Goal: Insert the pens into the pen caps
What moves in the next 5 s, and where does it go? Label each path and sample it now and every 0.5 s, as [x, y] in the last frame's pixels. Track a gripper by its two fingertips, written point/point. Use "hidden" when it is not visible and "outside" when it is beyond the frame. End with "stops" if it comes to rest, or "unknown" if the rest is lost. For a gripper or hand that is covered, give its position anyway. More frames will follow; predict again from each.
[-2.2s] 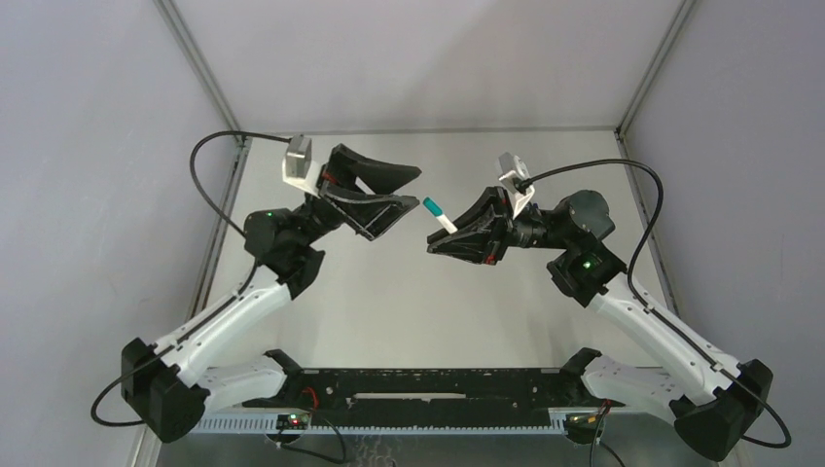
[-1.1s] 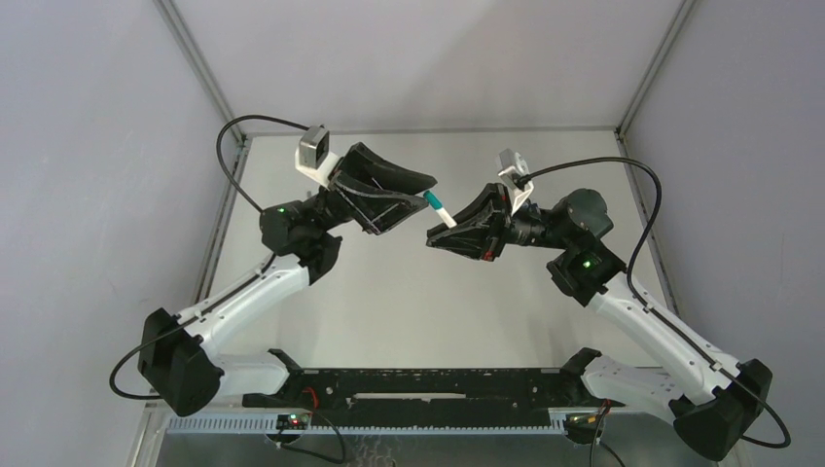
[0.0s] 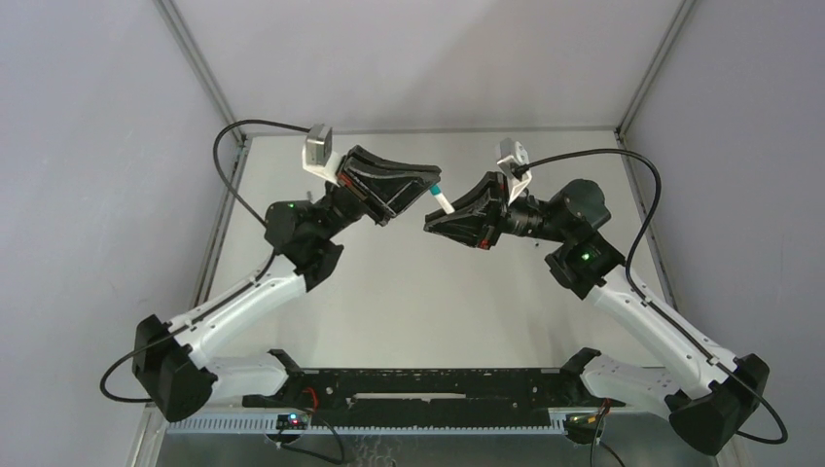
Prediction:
white marker with teal cap: [450, 212] [443, 204] [435, 184] [431, 174] [432, 179] [433, 184] [462, 202] [490, 219] [504, 223] [511, 227] [518, 231]
robot's left gripper: [438, 173]/[437, 175] [431, 172]/[431, 174] [421, 143]/[421, 144] [419, 141]/[420, 143] [416, 134]/[416, 136] [442, 172]/[444, 182] [429, 205]/[434, 223] [408, 205]/[418, 223] [409, 204]/[420, 219] [405, 208]/[418, 221] [401, 209]/[413, 222]
robot's right gripper: [425, 224]/[425, 219] [420, 224]/[420, 219] [407, 194]/[408, 189] [407, 195]/[406, 190] [404, 187]/[403, 182] [417, 208]/[417, 204] [441, 222]/[442, 218] [478, 229]/[480, 226] [500, 238]/[503, 236] [508, 239]/[511, 238] [514, 244]/[519, 243]

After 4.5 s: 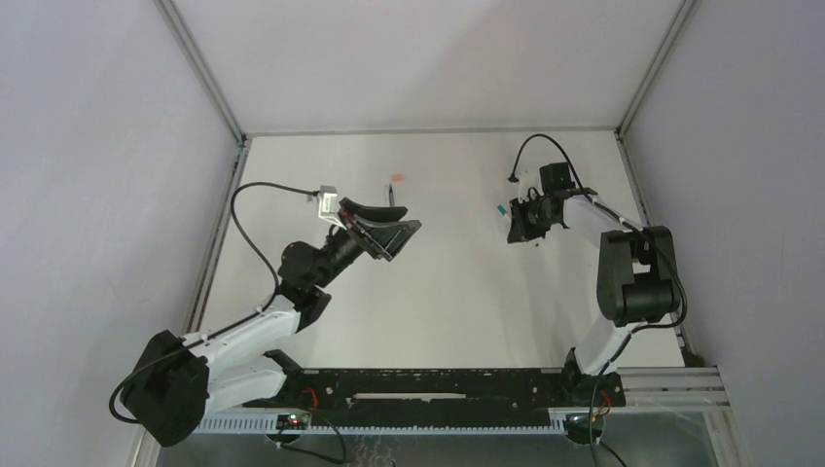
robot's left gripper: [405, 209]/[417, 221] [401, 210]/[413, 222] [397, 214]/[411, 224] [347, 191]/[369, 187] [350, 198]/[357, 195] [387, 188]/[392, 185] [396, 188]/[401, 185] [392, 197]/[398, 194] [390, 204]/[396, 202] [389, 205]/[394, 204] [392, 210]/[395, 210]
robot's right gripper: [509, 239]/[513, 238] [514, 244]/[520, 243] [515, 242]/[524, 240] [524, 222]/[533, 220] stops

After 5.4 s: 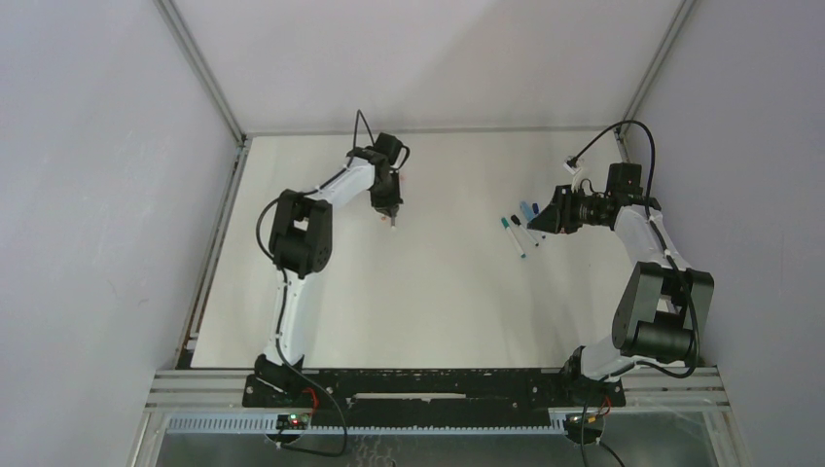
grey pen with dark tip: [393, 209] [409, 205] [424, 200] [438, 185] [450, 173] [452, 174] [453, 174] [454, 181] [455, 190] [456, 198] [456, 202]
robot's left gripper: [393, 216]/[396, 216] [398, 237]/[399, 237] [426, 207]/[427, 207] [448, 186]/[449, 187] [452, 183]/[452, 184] [455, 186]/[456, 187] [455, 186]/[456, 187] [453, 181]/[458, 191] [414, 176]/[422, 208] [444, 172]/[445, 182] [452, 176]/[452, 180]
robot's right gripper: [529, 224]/[535, 223] [527, 223]/[532, 222] [509, 214]/[513, 209] [483, 190]/[484, 175] [458, 178]/[460, 163] [446, 170]/[447, 164] [442, 172]/[442, 169] [442, 175]/[442, 174] [447, 193]/[446, 192] [446, 202]/[446, 200] [446, 202]/[445, 200]

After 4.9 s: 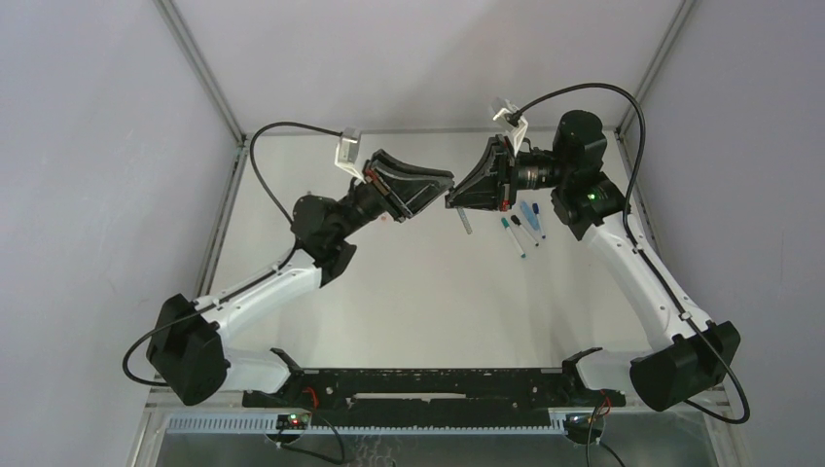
grey pen with dark tip: [456, 203] [454, 196] [446, 175] [445, 173] [449, 175] [465, 177] [478, 177] [492, 177] [500, 178] [500, 183] [500, 188]
robot's left gripper: [450, 174]/[450, 180] [454, 177]/[454, 177] [438, 154]/[438, 154] [431, 151]/[431, 151] [411, 162]/[413, 174] [333, 178]/[355, 168] [287, 189]/[306, 178] [300, 197]/[310, 193] [300, 202]/[308, 198] [302, 199]/[310, 195] [311, 201]/[313, 200]
robot's right gripper: [446, 202]/[445, 200] [446, 202]/[445, 198] [438, 209]/[436, 198] [432, 198]/[432, 195] [437, 196]/[437, 195] [465, 194]/[465, 193] [478, 198]/[479, 198] [495, 197]/[496, 196] [497, 194]/[498, 194] [495, 202]/[496, 201] [495, 208]/[495, 207]

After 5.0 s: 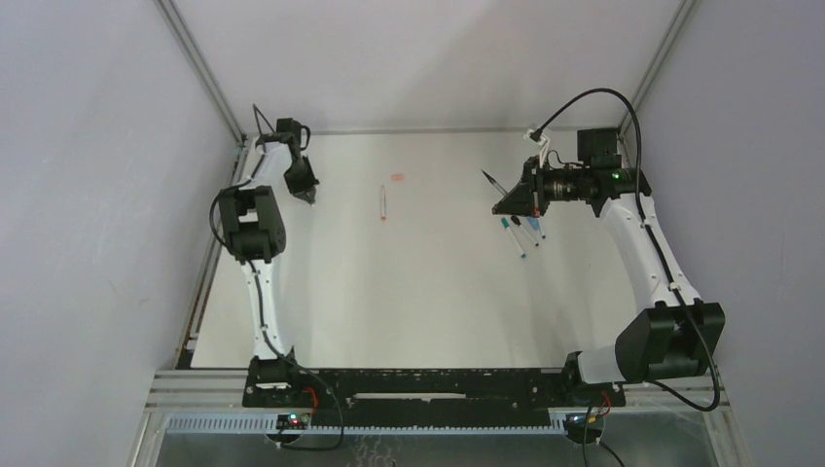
grey pen with dark tip: [500, 188] [498, 201] [499, 208] [501, 210] [503, 213] [505, 233] [498, 257] [484, 263] [473, 271] [467, 276] [462, 279]
small grey pen cap: [311, 199] [358, 242] [379, 268] [384, 275] [389, 281] [400, 279] [425, 284] [430, 293] stops
robot's left gripper: [313, 201]/[313, 201] [360, 241]/[360, 241] [391, 278]/[392, 278] [391, 278]/[397, 284] [393, 280]/[393, 280] [405, 276]/[405, 276] [428, 283]/[428, 283] [432, 294]/[432, 294] stops
robot's right gripper: [494, 208]/[494, 208] [492, 221]/[492, 220] [494, 230]/[494, 229] [499, 233]/[499, 232] [497, 233]/[497, 232] [501, 247]/[502, 245] [500, 257]/[500, 255] [489, 254]/[488, 252] [474, 261]/[473, 260] [469, 266]/[468, 264] [466, 267]/[465, 266]

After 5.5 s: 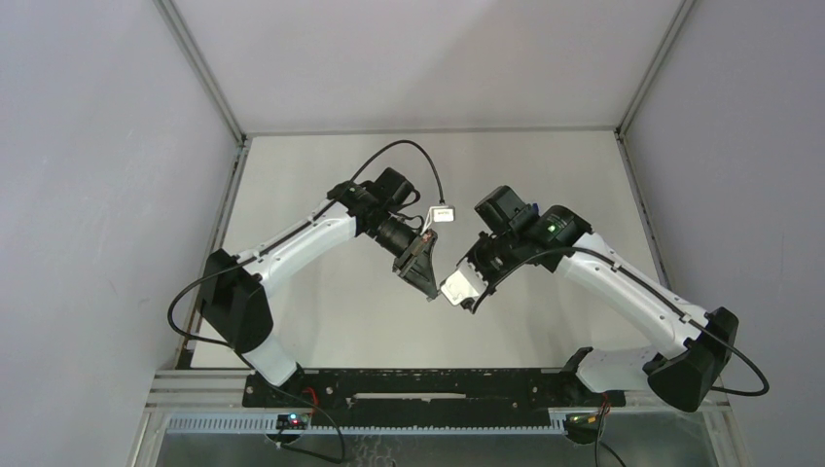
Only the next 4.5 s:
grey pen with dark tip: [458, 281] [454, 284] [455, 285] [462, 279] [472, 267] [497, 228] [499, 201] stops
small grey pen cap: [434, 297] [436, 297] [438, 297] [441, 288] [447, 272] [476, 214] [482, 183] stops
robot's left gripper: [437, 295]/[437, 295] [439, 294]/[439, 294] [441, 294]/[442, 294] [449, 277]/[450, 280] [432, 223]/[436, 233] [423, 134]/[434, 162] [451, 151]/[454, 158] [465, 161]/[471, 165] [477, 168]/[482, 171] [485, 168]/[485, 169]
robot's right gripper: [463, 269]/[462, 267] [460, 273]/[458, 271] [462, 278]/[461, 276] [452, 291]/[451, 289] [463, 278]/[463, 277] [486, 246]/[486, 244] [490, 222]/[490, 221] [489, 217]/[489, 216] stops

